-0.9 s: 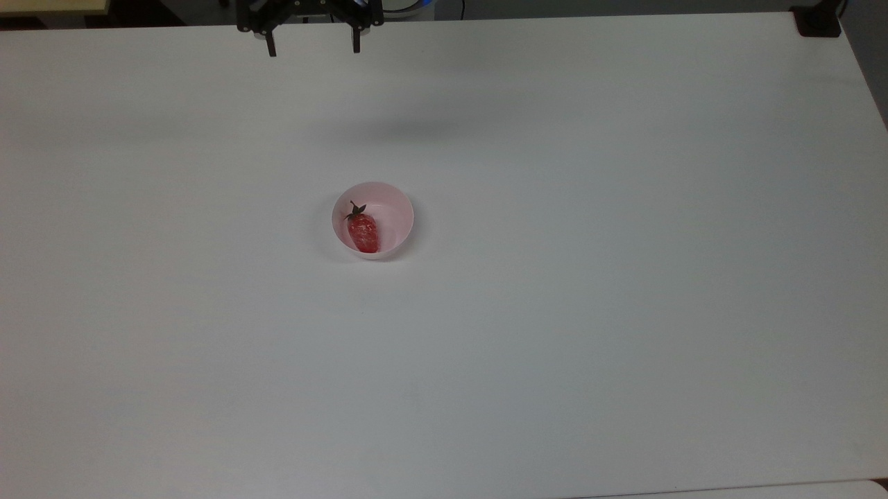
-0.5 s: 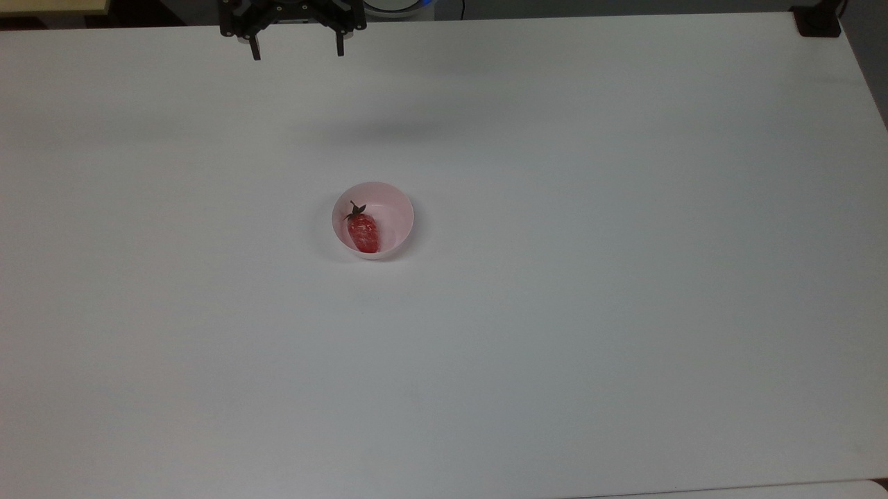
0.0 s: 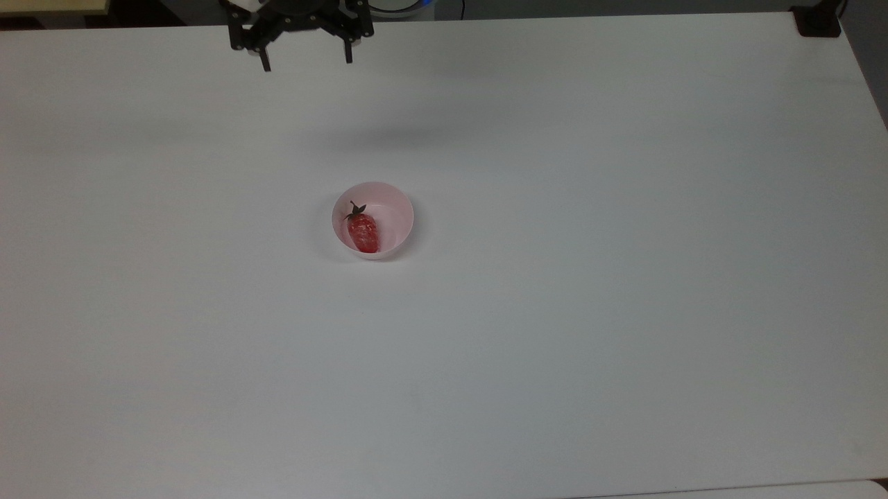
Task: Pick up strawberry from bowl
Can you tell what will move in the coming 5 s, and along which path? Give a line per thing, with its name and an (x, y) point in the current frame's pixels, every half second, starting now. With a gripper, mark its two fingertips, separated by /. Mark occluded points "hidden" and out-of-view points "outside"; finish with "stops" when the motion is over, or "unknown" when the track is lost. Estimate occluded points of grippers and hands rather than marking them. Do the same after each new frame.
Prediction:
gripper: (270, 65)/(343, 59) (311, 154)/(374, 142) (342, 209)/(391, 195) (343, 226)/(387, 210) (352, 227)/(381, 216) (354, 228)/(378, 219) (349, 221)/(376, 213) (349, 225)/(384, 215) (348, 237)/(392, 227) (358, 240)/(395, 230) (365, 239)/(389, 232)

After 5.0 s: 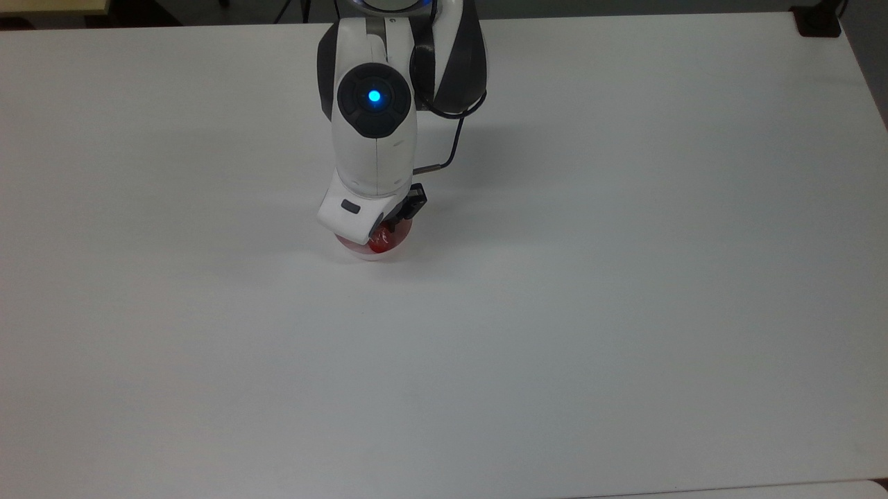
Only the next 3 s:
red strawberry: (379, 233) (359, 198) (308, 123) (225, 140) (198, 153) stops
gripper: (364, 239)/(389, 232) (345, 205)/(372, 198) (303, 112)/(330, 101) (182, 153)/(208, 145) (185, 165)/(223, 153) (158, 136)/(225, 125) (246, 36)/(323, 33)

